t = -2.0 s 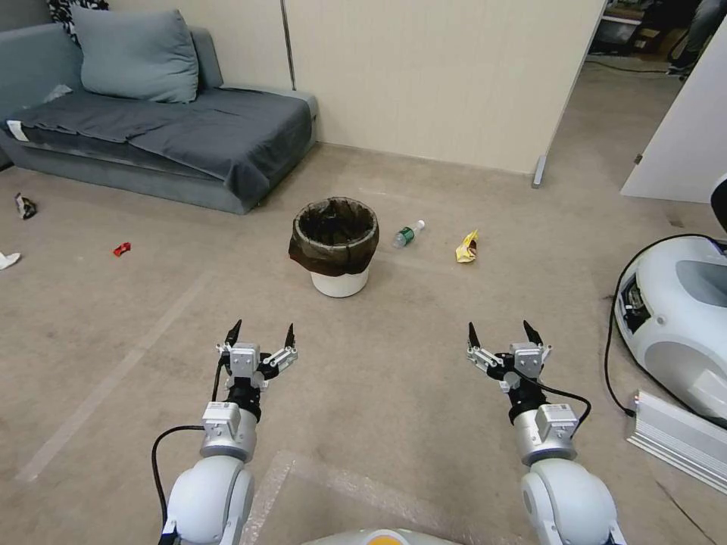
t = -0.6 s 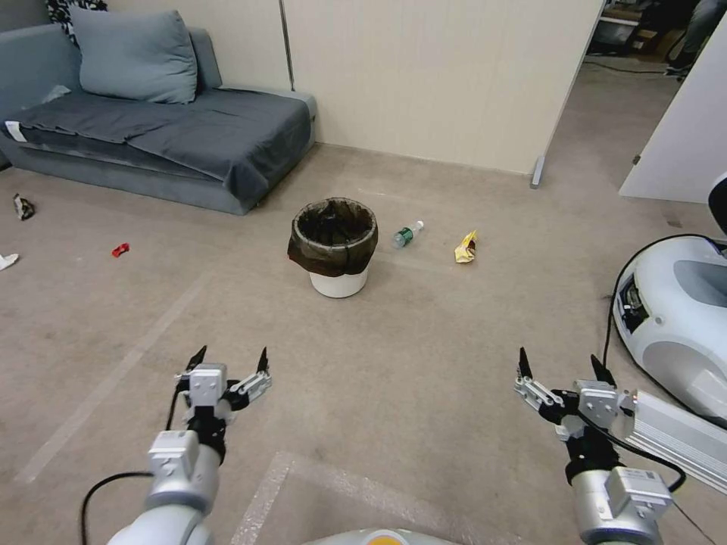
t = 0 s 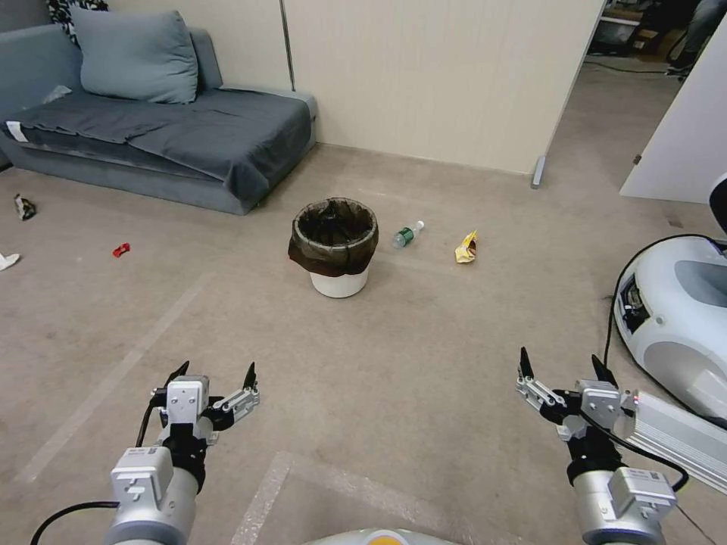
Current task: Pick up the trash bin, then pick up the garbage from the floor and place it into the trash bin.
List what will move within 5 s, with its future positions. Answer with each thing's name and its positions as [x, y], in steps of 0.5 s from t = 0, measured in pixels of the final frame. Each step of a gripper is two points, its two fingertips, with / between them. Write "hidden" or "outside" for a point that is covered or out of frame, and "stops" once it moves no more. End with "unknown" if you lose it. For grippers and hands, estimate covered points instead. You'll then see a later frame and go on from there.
white trash bin with black liner: [333, 245] [333, 245] [331, 254] [329, 263] [328, 284] [323, 325] [317, 378] [311, 421] stops
yellow snack wrapper: [466, 248] [466, 248] [467, 255] [468, 262] [476, 280] [485, 315] [499, 357] [509, 390] stops
clear plastic bottle with green label: [408, 234] [408, 234] [407, 241] [407, 248] [410, 265] [413, 295] [419, 333] [423, 362] stops
robot's left gripper: [187, 365]/[253, 364] [188, 361]/[253, 360] [189, 359]/[254, 359] [189, 360]/[254, 360] [185, 359]/[251, 359] [185, 359]/[250, 358] [185, 359]/[251, 359] [185, 360]/[250, 360] [204, 392]/[265, 392] [224, 400]/[281, 404] [232, 400]/[285, 404]
robot's right gripper: [593, 358]/[524, 350] [590, 360]/[521, 354] [588, 362]/[520, 356] [585, 365]/[518, 359] [585, 364]/[518, 359] [586, 363]/[518, 358] [586, 362]/[519, 357] [585, 359]/[517, 354] [587, 363]/[520, 356] [588, 372]/[521, 364] [589, 374]/[522, 366]

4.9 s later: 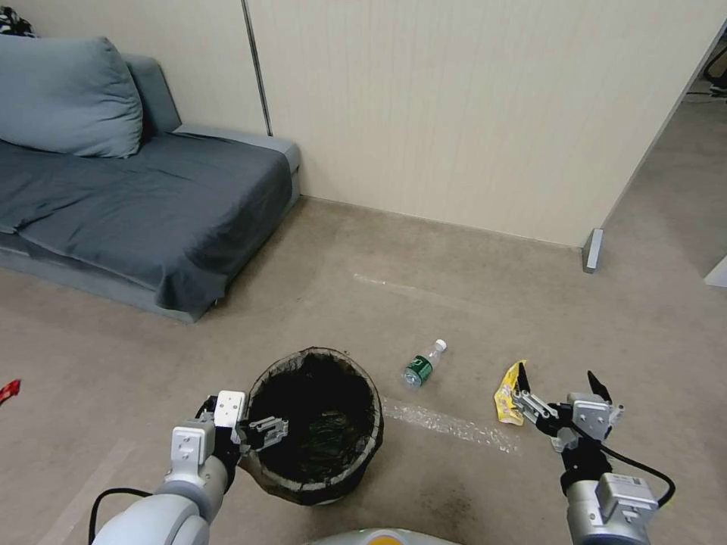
white trash bin with black liner: [311, 426] [311, 426] [311, 426] [311, 426] [311, 428] [314, 421] [317, 397] stops
robot's left gripper: [232, 400]/[286, 405] [230, 399]/[282, 402] [229, 405]/[279, 409] [241, 410]/[267, 412] [253, 411]/[257, 411] [256, 399]/[259, 399] [255, 361]/[256, 361] [251, 359]/[252, 359] [250, 363]/[250, 363] stops
robot's right gripper: [589, 374]/[522, 366] [588, 376]/[521, 367] [587, 377]/[521, 369] [587, 380]/[521, 370] [587, 380]/[521, 371] [586, 378]/[520, 369] [587, 372]/[521, 363] [590, 370]/[523, 361] [578, 368]/[517, 355] [546, 363]/[499, 350] [548, 385]/[505, 368]

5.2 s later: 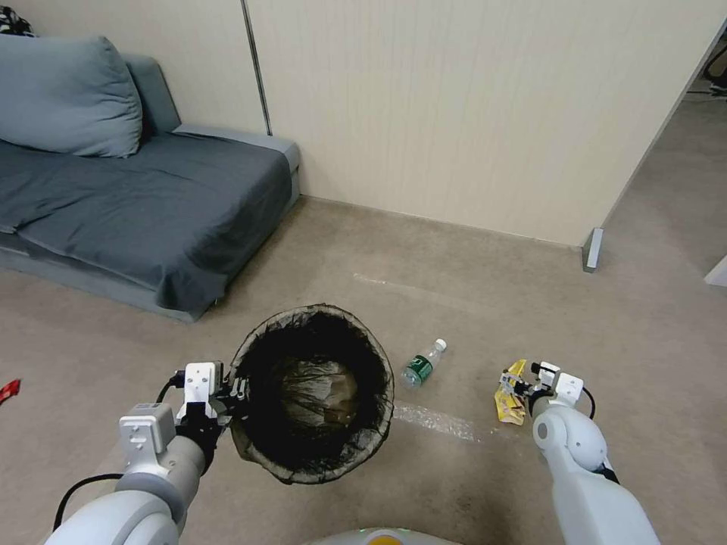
white trash bin with black liner: [312, 393] [314, 397] [316, 399] [316, 401] [314, 400] [312, 393] [313, 387] [313, 384] [314, 381] stops
yellow snack wrapper: [511, 394] [511, 394] [512, 390] [519, 380] [527, 355] [514, 288] [444, 271] [385, 302] [326, 334] [301, 356] [299, 372]
robot's left gripper: [247, 362]/[248, 362] [249, 364]/[250, 364] [252, 366]/[253, 366] [251, 367]/[252, 367] [250, 368]/[250, 368] [249, 357]/[249, 357] [250, 352]/[251, 352] [252, 346]/[252, 346] stops
robot's right gripper: [549, 388]/[506, 370] [531, 391]/[492, 375] [520, 398]/[498, 388] [510, 391]/[508, 390] [523, 355]/[522, 355] [508, 293]/[508, 293] [418, 275]/[418, 275] [319, 319]/[319, 319] [300, 354]/[300, 355] [312, 355]/[291, 382] [334, 337]/[289, 395]

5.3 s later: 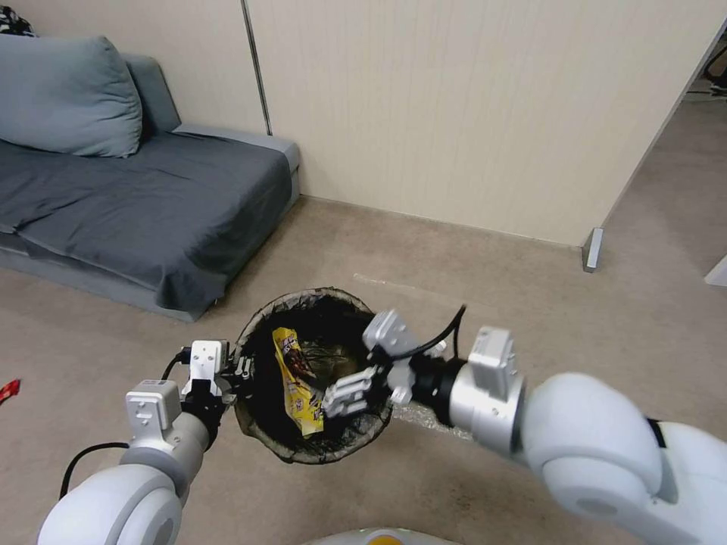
clear plastic bottle with green label: [423, 364] [423, 364] [423, 364] [423, 364] [423, 364] [423, 364] [423, 365] [424, 365] [424, 365] [425, 365] [433, 315]
robot's right gripper: [348, 310]/[301, 365] [437, 232]/[383, 265] [487, 266]/[435, 268] [482, 337]/[439, 323] [454, 368]/[416, 349] [449, 373]/[414, 355] [447, 363]/[412, 347] [445, 371]/[411, 356] [441, 378]/[410, 366] [429, 379]/[415, 373] [432, 324]/[424, 323]

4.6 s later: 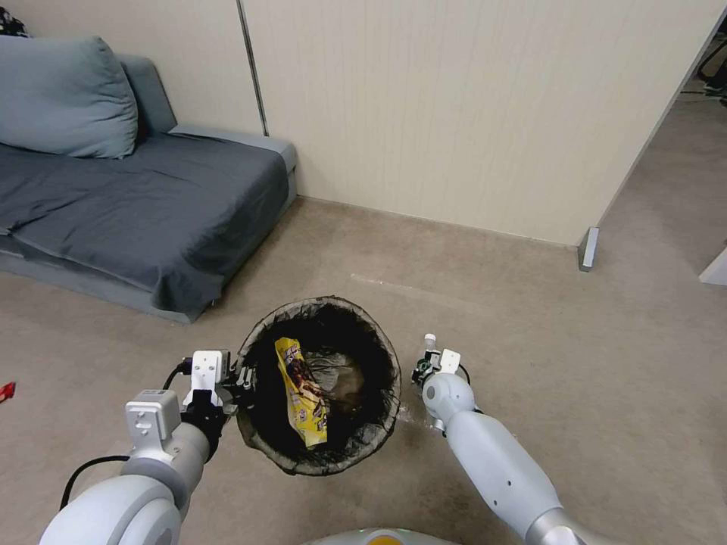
yellow snack wrapper: [302, 392] [302, 392] [302, 393] [302, 392] [302, 391] [301, 391] [322, 404] [325, 410] [326, 410] [326, 414] [327, 417]
clear plastic bottle with green label: [425, 364] [435, 303] [417, 242] [347, 292] [318, 349] [319, 402] [306, 389] [304, 387] [307, 385] [312, 387] [312, 390]
robot's right gripper: [427, 378]/[416, 374] [436, 307]/[427, 307] [411, 248]/[400, 251] [340, 300]/[329, 307] [311, 361]/[300, 370] [324, 360]/[290, 391] [366, 317]/[316, 354] [485, 247]/[429, 266] [549, 273]/[486, 282] [551, 314]/[486, 319] [572, 321]/[503, 324]

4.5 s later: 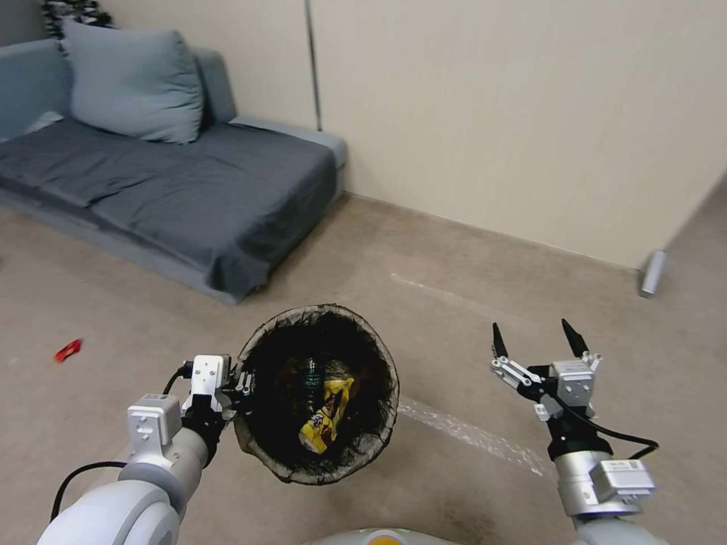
robot's left gripper: [257, 355]/[258, 355] [253, 359]/[254, 359] [254, 361]/[255, 361] [253, 362]/[254, 362] [252, 361]/[253, 361] [250, 360]/[251, 360] [248, 360]/[248, 360] stops
robot's right gripper: [551, 314]/[486, 319] [572, 321]/[503, 324] [573, 325]/[505, 327] [570, 328]/[504, 328] [567, 331]/[502, 330] [566, 336]/[502, 333] [566, 335]/[502, 333] [562, 337]/[499, 335] [556, 339]/[494, 338] [551, 340]/[490, 339] [544, 342]/[484, 343]

